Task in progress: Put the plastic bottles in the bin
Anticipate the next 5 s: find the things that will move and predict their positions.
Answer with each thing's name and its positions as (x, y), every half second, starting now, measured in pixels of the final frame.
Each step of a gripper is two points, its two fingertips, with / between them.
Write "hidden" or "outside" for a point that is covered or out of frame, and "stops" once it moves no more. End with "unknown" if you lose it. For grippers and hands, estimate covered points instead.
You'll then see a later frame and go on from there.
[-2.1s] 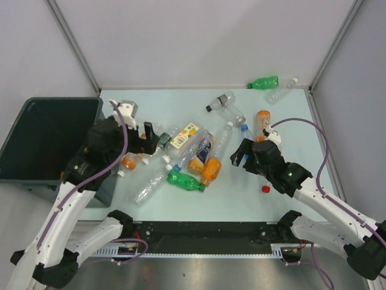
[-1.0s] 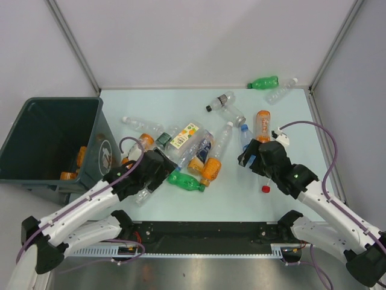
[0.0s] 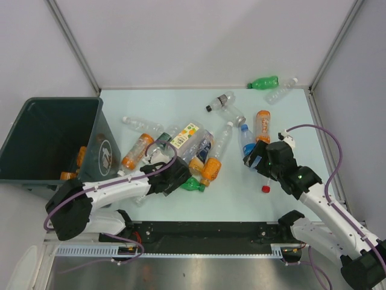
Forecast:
green plastic bottle: (185, 181) (185, 181) (179, 181) (177, 169) hidden (96, 103) hidden hidden hidden hidden hidden
clear bottle with white cap: (151, 186) (150, 185) (148, 185) (152, 185) (159, 185) (163, 186) stops
robot's left gripper: (174, 187)/(188, 175) (179, 183)/(190, 174) (171, 182)/(183, 175) (161, 149)/(175, 145) (122, 116)/(138, 110) (64, 105)/(82, 95) (34, 122)/(54, 107) (48, 115)/(77, 100) (86, 108)/(114, 102) (136, 128)/(160, 130) (145, 164)/(167, 164)

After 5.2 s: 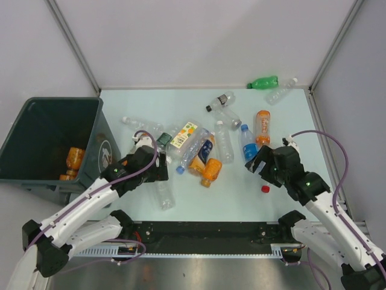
clear bottle with white cap: (162, 187) (162, 187) (160, 184) (157, 178) (152, 163) (135, 133) (103, 113) (79, 115) hidden hidden hidden
robot's left gripper: (145, 174)/(166, 172) (150, 185)/(170, 182) (156, 190)/(171, 187) (155, 187)/(164, 185) (150, 172)/(160, 170) (132, 131)/(143, 130) (96, 112)/(110, 108) (47, 109)/(62, 99) (44, 118)/(68, 100) (65, 110)/(90, 96) (113, 108)/(137, 104)
robot's right gripper: (247, 165)/(265, 174) (248, 170)/(266, 179) (251, 172)/(268, 182) (253, 174)/(270, 184) (255, 175)/(272, 184) (256, 174)/(273, 183) (253, 168)/(271, 177) (248, 154)/(265, 163) stops

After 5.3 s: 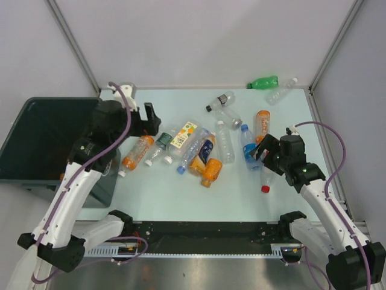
robot's left gripper: (137, 119)/(160, 120) (193, 154)/(211, 161) (212, 162)/(227, 168) (208, 167)/(222, 173) (209, 171)/(221, 176) (204, 164)/(217, 170) (182, 137)/(197, 142) (127, 103)/(146, 103) (81, 99)/(100, 93) (39, 123)/(57, 107) (35, 132)/(56, 109)
robot's right gripper: (251, 153)/(267, 163) (252, 157)/(269, 166) stops

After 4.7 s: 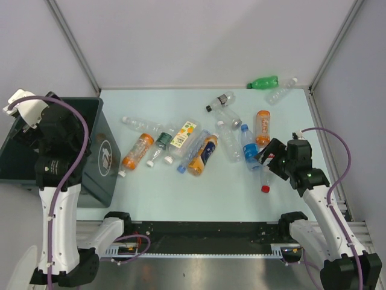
orange bottle with navy label: (203, 155) (203, 155) (203, 155) (203, 155) (203, 155) (203, 155) (203, 155) (203, 155) (201, 149) (186, 124) (155, 101)
robot's left gripper: (32, 134)/(53, 110) (51, 122)/(76, 104) (110, 113)/(134, 111) (160, 137)/(179, 143) (187, 152)/(204, 160) (194, 157)/(209, 163) (191, 157)/(206, 164) (192, 160)/(206, 166) (192, 161)/(202, 166) (178, 135)/(191, 139) (147, 119)/(162, 120)

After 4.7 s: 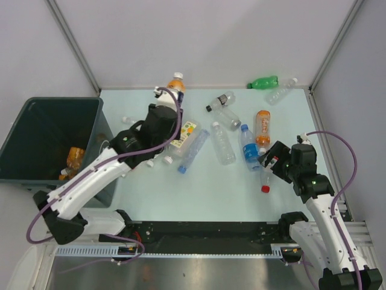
orange bottle with navy label: (173, 106) (132, 97) (73, 94) (52, 138) hidden hidden (72, 169) stops
robot's left gripper: (163, 122)/(177, 124) (129, 119)/(145, 117) (74, 119)/(92, 111) (41, 132)/(66, 113) (59, 125)/(86, 111) (113, 108)/(140, 109) (167, 134)/(187, 142) (188, 149)/(200, 154) (189, 153)/(198, 157) (187, 157)/(195, 160) (188, 158)/(194, 160)

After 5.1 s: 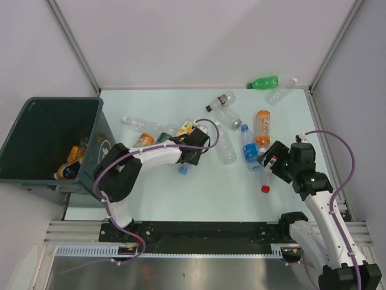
slim clear bottle with blue cap: (194, 152) (185, 126) (146, 103) (83, 93) (41, 97) hidden hidden hidden hidden hidden hidden
robot's left gripper: (187, 158)/(194, 160) (180, 137)/(187, 139) (146, 115)/(155, 115) (76, 107)/(86, 102) (39, 124)/(61, 109) (59, 113)/(88, 103) (113, 107)/(140, 109) (138, 124)/(161, 129) (147, 145)/(166, 147) (159, 148)/(176, 148) (168, 136)/(187, 137)

